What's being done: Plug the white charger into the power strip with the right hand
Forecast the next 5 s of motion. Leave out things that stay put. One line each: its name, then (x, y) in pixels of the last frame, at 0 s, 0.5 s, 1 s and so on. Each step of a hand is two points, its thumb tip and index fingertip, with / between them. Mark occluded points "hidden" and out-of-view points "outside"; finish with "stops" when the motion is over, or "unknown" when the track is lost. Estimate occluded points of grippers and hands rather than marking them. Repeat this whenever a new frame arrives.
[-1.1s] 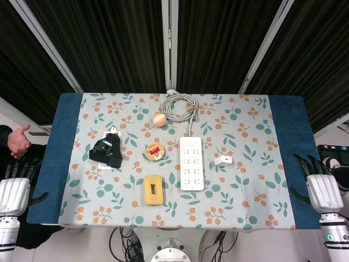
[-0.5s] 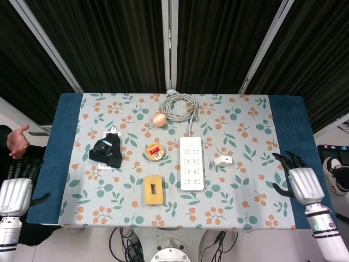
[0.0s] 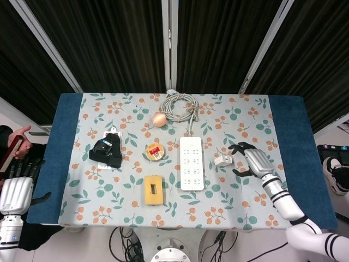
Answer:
white charger: (223, 161) (223, 161) (223, 161) (222, 158) (217, 151) (203, 148) (198, 148) (197, 147) (196, 150) stops
right robot hand: (233, 170)/(228, 148) (228, 167)/(224, 150) (226, 165)/(223, 153) (224, 162)/(222, 152) (219, 155)/(216, 145) (204, 152)/(202, 143) (199, 152)/(197, 143) (199, 152)/(197, 142) (197, 153)/(194, 143) (197, 153)/(195, 143) (199, 156)/(193, 140)
human hand: (30, 127)/(31, 146) (31, 126)/(32, 146) (32, 125)/(33, 146) (30, 125)/(31, 145) (32, 126)/(34, 145) (36, 140)/(41, 148) (38, 151)/(43, 151) (37, 152)/(42, 153) (37, 154)/(43, 152) (25, 163)/(32, 162) (25, 165)/(32, 162)

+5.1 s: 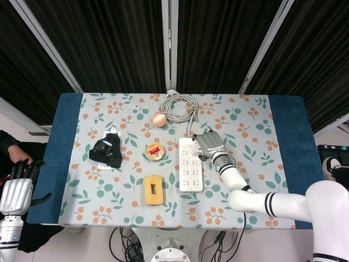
right robot hand: (199, 156)/(193, 140) (199, 153)/(195, 141) (194, 146)/(194, 142) (184, 142)/(185, 140) (180, 143)/(181, 142) (177, 145)/(178, 143) (175, 147)/(177, 145) (182, 142)/(184, 140) (206, 144)/(207, 142) (255, 167)/(258, 151) (286, 189)/(294, 153)
human hand: (25, 165)/(32, 163) (26, 164)/(33, 162) (34, 158)/(39, 155) (43, 147)/(46, 144) (33, 143)/(36, 142) outside outside outside outside outside outside

